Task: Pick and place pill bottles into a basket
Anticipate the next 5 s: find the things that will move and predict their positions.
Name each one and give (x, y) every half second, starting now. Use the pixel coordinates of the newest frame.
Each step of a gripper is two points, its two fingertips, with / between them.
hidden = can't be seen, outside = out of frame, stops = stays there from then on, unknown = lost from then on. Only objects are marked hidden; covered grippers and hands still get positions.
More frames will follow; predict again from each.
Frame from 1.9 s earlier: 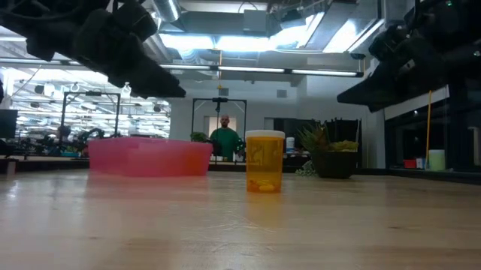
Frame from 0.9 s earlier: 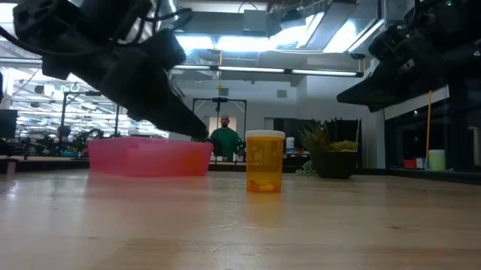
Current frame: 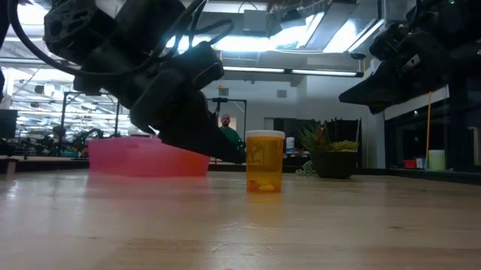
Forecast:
orange pill bottle with white cap: (265, 161) (265, 161) (265, 161) (265, 161) (265, 161) (265, 161) (265, 161) (242, 128) (208, 69) (176, 76) (164, 82)
robot's left gripper: (245, 161)/(244, 162) (252, 150)/(254, 149) (259, 145)/(261, 142) (273, 162)/(276, 164) (268, 153)/(271, 154) (269, 152)/(271, 153) (269, 152)/(271, 153) (253, 129)/(253, 126) (216, 69)/(210, 61) (184, 74)/(179, 65) (175, 88)/(177, 84)

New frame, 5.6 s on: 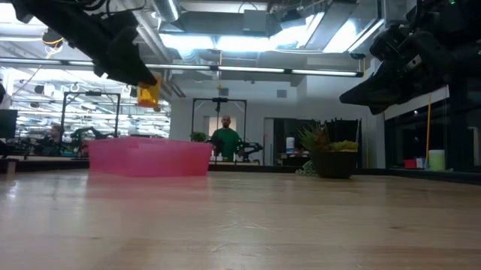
orange pill bottle with white cap: (149, 90) (141, 90) (146, 110) (141, 133) hidden hidden hidden hidden hidden hidden hidden
robot's left gripper: (149, 87)/(155, 84) (141, 86)/(148, 85) (145, 104)/(153, 104) (141, 127)/(149, 127) (144, 141)/(153, 142) (143, 148)/(152, 149) (144, 151)/(153, 152) (143, 149)/(154, 152) (144, 143)/(155, 146) (153, 119)/(162, 118) (176, 70)/(176, 67)
robot's right gripper: (343, 98)/(342, 99) (342, 98)/(341, 98) (339, 89)/(339, 89) (337, 86)/(336, 86) (336, 80)/(335, 81) (336, 80)/(335, 81) (336, 80)/(335, 81) (336, 81)/(335, 82) (336, 83)/(336, 84) stops

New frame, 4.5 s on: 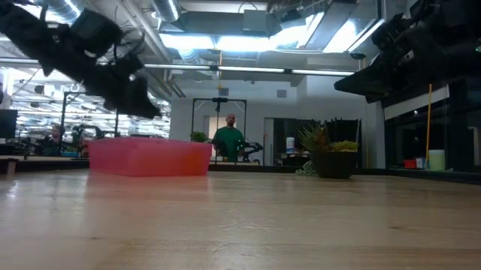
robot's left gripper: (153, 119)/(162, 118) (176, 70)/(176, 67) (161, 46)/(161, 46) (161, 11)/(161, 11) (168, 12)/(168, 12) outside (173, 4)/(172, 4) (177, 8)/(177, 8) stops
robot's right gripper: (337, 85)/(336, 86) (337, 85)/(336, 86) (342, 93)/(341, 94) (390, 69)/(390, 69) (475, 62)/(475, 62) outside outside outside outside outside outside

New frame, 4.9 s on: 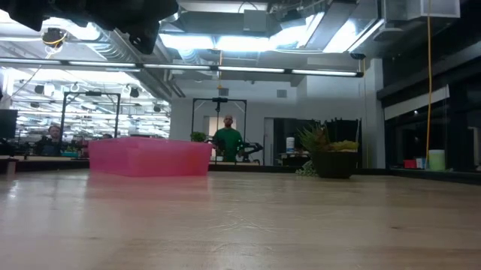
robot's left gripper: (177, 8)/(177, 8) (177, 8)/(177, 7) (177, 8)/(177, 7) (177, 7)/(177, 7) (177, 8)/(177, 7) (177, 7)/(177, 7) (177, 8)/(177, 7) (177, 9)/(176, 7) (183, 19)/(179, 12) (191, 35)/(187, 22) (200, 53)/(204, 39)
robot's right gripper: outside outside outside outside outside outside outside outside (395, 60)/(365, 74) (316, 68)/(302, 77) (301, 76)/(291, 84)

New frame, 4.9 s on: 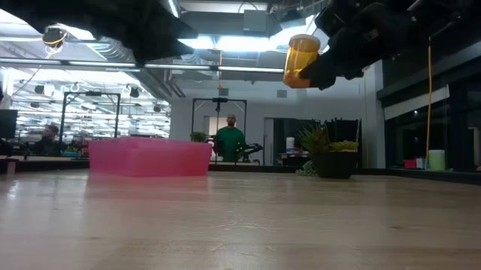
orange pill bottle with white cap: (301, 61) (300, 59) (298, 58) (298, 57) (298, 57) (298, 57) (297, 56) (284, 38) (253, 47) (218, 64) (184, 81)
robot's left gripper: (194, 50)/(197, 37) (241, 71)/(247, 61) (275, 52)/(280, 39) (281, 60)/(287, 47) (298, 58)/(307, 46) (299, 57)/(306, 48) (301, 55)/(306, 47) (285, 31)/(289, 22) (267, 44)/(270, 40) (220, 56)/(225, 52) (184, 71)/(191, 69)
robot's right gripper: (302, 77)/(292, 84) (297, 69)/(288, 78) (297, 72)/(288, 80) (297, 72)/(288, 80) (297, 72)/(288, 80) (297, 72)/(288, 80) (297, 72)/(288, 80) (301, 65)/(292, 73) (313, 84)/(305, 89) (326, 100)/(325, 100) (335, 114)/(335, 114)

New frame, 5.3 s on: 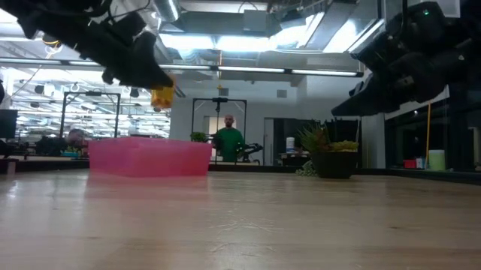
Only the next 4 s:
orange pill bottle with white cap: (164, 91) (153, 105) (154, 123) (157, 132) (160, 140) (163, 149) hidden hidden hidden
robot's left gripper: (164, 86)/(173, 84) (153, 101)/(163, 100) (153, 121)/(164, 121) (156, 138)/(166, 138) (159, 143)/(169, 144) (159, 144)/(169, 145) (159, 146)/(171, 146) (159, 146)/(171, 146) (162, 133)/(174, 132)
robot's right gripper: (334, 112)/(334, 113) (332, 106)/(331, 106) (326, 91)/(326, 91) stops

